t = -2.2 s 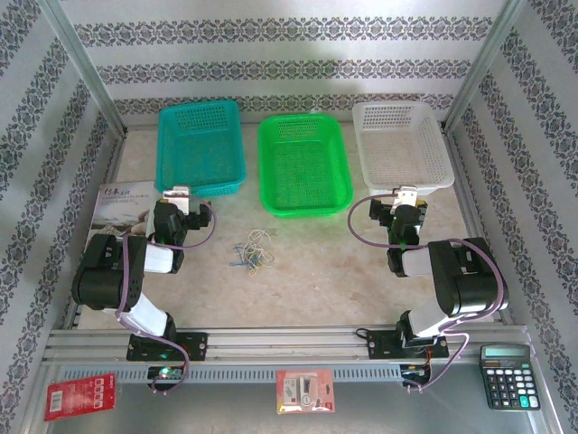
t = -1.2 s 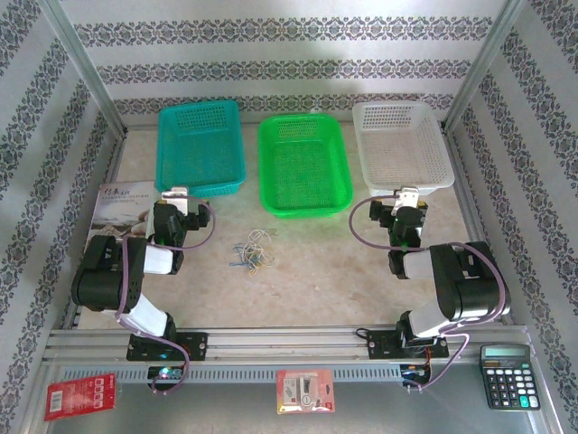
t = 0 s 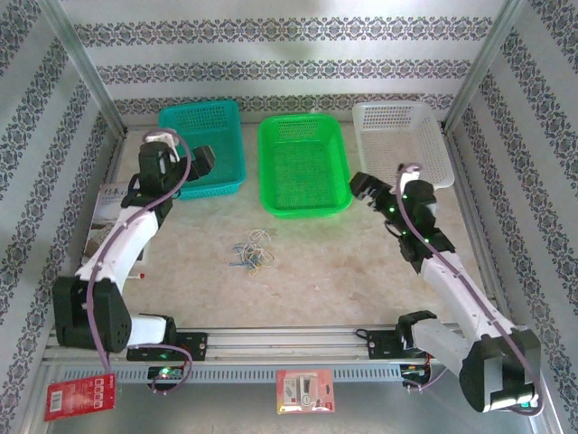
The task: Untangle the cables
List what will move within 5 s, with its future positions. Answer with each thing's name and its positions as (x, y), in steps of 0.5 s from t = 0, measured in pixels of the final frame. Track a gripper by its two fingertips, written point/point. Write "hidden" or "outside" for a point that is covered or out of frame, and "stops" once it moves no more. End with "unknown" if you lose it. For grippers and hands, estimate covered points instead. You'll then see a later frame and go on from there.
teal basket: (201, 148) (201, 148) (200, 153) (201, 159) (204, 160) stops
robot's left gripper: (177, 161)/(207, 152) (215, 155)/(244, 151) (234, 176)/(262, 177) (240, 191)/(267, 190) (245, 184)/(270, 180) (248, 179)/(274, 174) (234, 177)/(260, 172) (223, 244)/(248, 237) (242, 250)/(267, 245) (250, 242)/(276, 238) (243, 229)/(266, 230)
robot's right gripper: (356, 176)/(377, 187) (303, 220)/(328, 224) (295, 223)/(320, 229) (288, 212)/(312, 218) (286, 201)/(310, 208) (302, 197)/(326, 205) (290, 236)/(314, 237) (284, 245)/(304, 246) (287, 237)/(306, 239) (294, 233)/(314, 237) (291, 239)/(311, 242)

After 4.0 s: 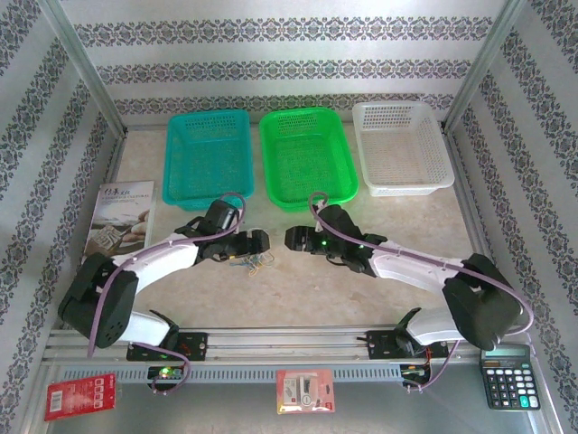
white cable: (257, 250) (261, 253) (264, 255) (265, 257) (264, 258) (264, 260) (263, 260) (263, 260) (263, 261) (265, 258) (271, 243)
yellow cable: (257, 258) (262, 260) (266, 261) (268, 263) (268, 265) (268, 267) (267, 268) (267, 268) (267, 268) (268, 265) (274, 254)
blue cable: (247, 257) (251, 259) (256, 261) (258, 263) (259, 265) (259, 267) (259, 268) (259, 268) (259, 268) (260, 265) (267, 254)
robot's left gripper: (243, 250)/(267, 245) (250, 242)/(276, 237) (243, 229)/(266, 230) (239, 242)/(259, 244) (233, 250)/(254, 252) (228, 236)/(252, 236) (219, 231)/(245, 229) stops
robot's right gripper: (287, 237)/(306, 239) (294, 233)/(314, 237) (291, 239)/(311, 242) (284, 231)/(297, 234) (273, 230)/(284, 233) (265, 226)/(276, 227) (261, 227)/(270, 228) (262, 228)/(268, 229) (261, 228)/(266, 228) (262, 230)/(262, 230) (264, 204)/(264, 204)

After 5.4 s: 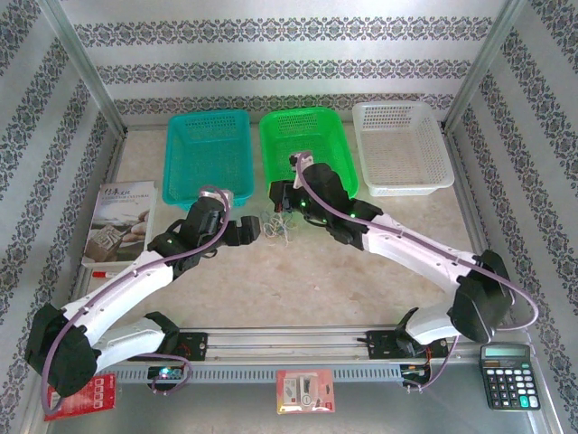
white cable: (276, 224) (283, 226) (289, 228) (286, 229) (282, 239) (281, 237) (279, 236) (278, 235) (280, 233) (283, 231) (284, 225)
blue cable: (274, 224) (283, 225) (291, 225) (288, 226) (282, 231) (280, 231) (278, 231) (276, 231) (280, 231) (284, 231) (285, 226)
robot's left gripper: (228, 224)/(256, 223) (240, 216)/(267, 219) (244, 219)/(272, 221) (243, 213)/(273, 213) (231, 216)/(262, 216) (229, 216)/(260, 215) (228, 219)/(259, 218) (227, 222)/(258, 220) (228, 223)/(258, 222) (230, 223)/(260, 220) (248, 226)/(267, 221)
robot's right gripper: (270, 187)/(271, 187) (284, 191)/(284, 191) (319, 223)/(334, 228) (305, 221)/(320, 226) (263, 228)/(278, 228) (282, 232)/(297, 233) (287, 257)/(298, 257) (284, 254)/(291, 254) (282, 257)/(285, 257) (280, 242)/(281, 242) (282, 218)/(283, 218)

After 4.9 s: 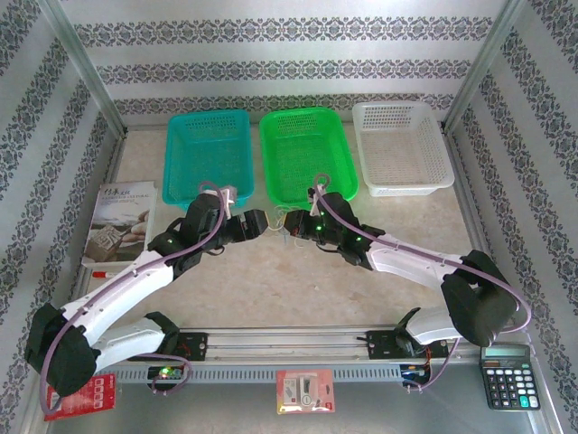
white cable: (284, 225) (281, 225) (282, 228) (282, 233) (282, 233) (282, 229) (281, 221) (277, 204) (273, 187) (268, 172) (263, 167)
yellow cable: (284, 222) (280, 222) (281, 226) (280, 231) (281, 235) (281, 234) (281, 232) stops
blue cable: (286, 225) (280, 227) (282, 231) (282, 237) (281, 241) (282, 242) (282, 240) (285, 239) (287, 238) (288, 238) (284, 240)
robot's left gripper: (245, 224)/(266, 219) (259, 225)/(273, 220) (263, 221)/(272, 218) (268, 220)/(268, 220) (274, 204)/(275, 204) (280, 190)/(280, 190) (280, 153)/(280, 153) (264, 124)/(264, 124) (239, 98)/(239, 98) (218, 60)/(218, 60) (190, 10)/(190, 10)
robot's right gripper: (284, 220)/(284, 220) (279, 214)/(279, 214) (280, 217)/(280, 217) (282, 220)/(282, 220) (295, 222)/(309, 226) (277, 214)/(294, 211) (287, 223)/(297, 223) (291, 228)/(300, 228) (297, 236)/(305, 237) (299, 238)/(308, 239) (300, 241)/(311, 242)

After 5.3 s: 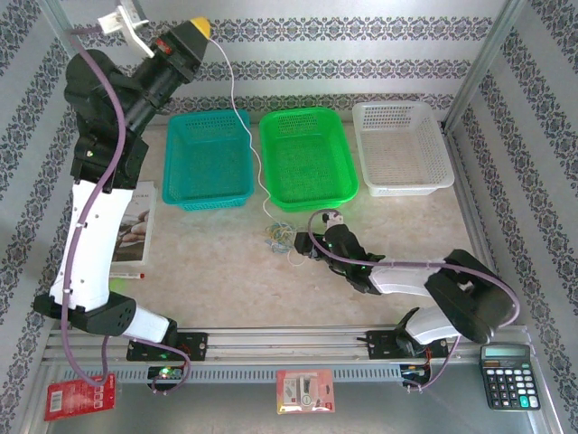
white cable: (261, 172) (263, 164) (254, 154) (257, 131) (256, 127) (232, 124) (209, 122) (204, 111) (199, 99) (202, 142) (200, 174)
yellow cable: (283, 235) (279, 235) (276, 232) (288, 231) (303, 232) (316, 231) (328, 230) stops
blue cable: (279, 242) (278, 240) (275, 238) (289, 234) (304, 236) (317, 235) (329, 234) stops
robot's left gripper: (204, 22)/(204, 22) (223, 35)/(223, 35) (206, 4)/(206, 4) outside outside outside outside outside outside (166, 10)/(166, 10) (201, 115)/(201, 115)
robot's right gripper: (298, 236)/(314, 238) (286, 219)/(303, 217) (265, 214)/(280, 212) (286, 228)/(295, 228) (301, 229)/(312, 231) (319, 237)/(333, 241) (324, 236)/(342, 244) (327, 238)/(344, 245) (324, 238)/(341, 244) (320, 240)/(338, 245) (316, 231)/(333, 235)

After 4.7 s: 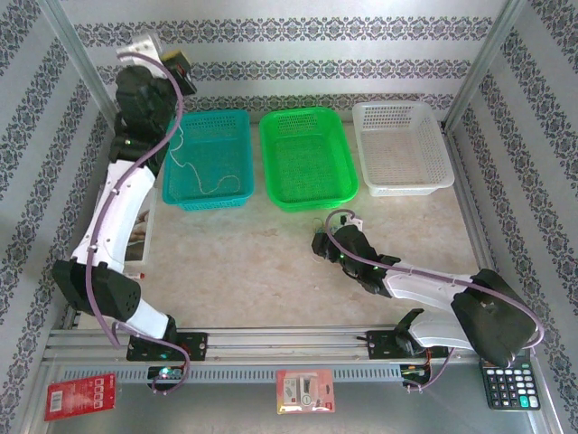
yellow cable: (325, 230) (326, 233) (326, 235) (320, 237) (309, 238) (308, 236) (308, 234) (307, 233) (298, 226) stops
blue cable: (326, 235) (327, 238) (327, 241) (320, 241) (309, 240) (307, 237) (306, 235) (305, 236) (297, 232) stops
robot's left gripper: (178, 53)/(178, 53) (201, 122)/(213, 120) (200, 112)/(227, 105) (226, 199)/(250, 191) (229, 198)/(253, 191) (238, 202)/(263, 195) (243, 204)/(268, 198) (245, 202)/(270, 195) (257, 207)/(277, 199) (275, 213)/(286, 207) (284, 215)/(290, 212)
robot's right gripper: (318, 238)/(335, 242) (322, 219)/(338, 224) (334, 218)/(350, 225) (307, 235)/(324, 240) (308, 223)/(322, 227) (322, 249)/(329, 251) (317, 251)/(321, 252) (314, 241)/(314, 241) (304, 223)/(304, 223) (301, 219)/(302, 219) (300, 219)/(301, 219)

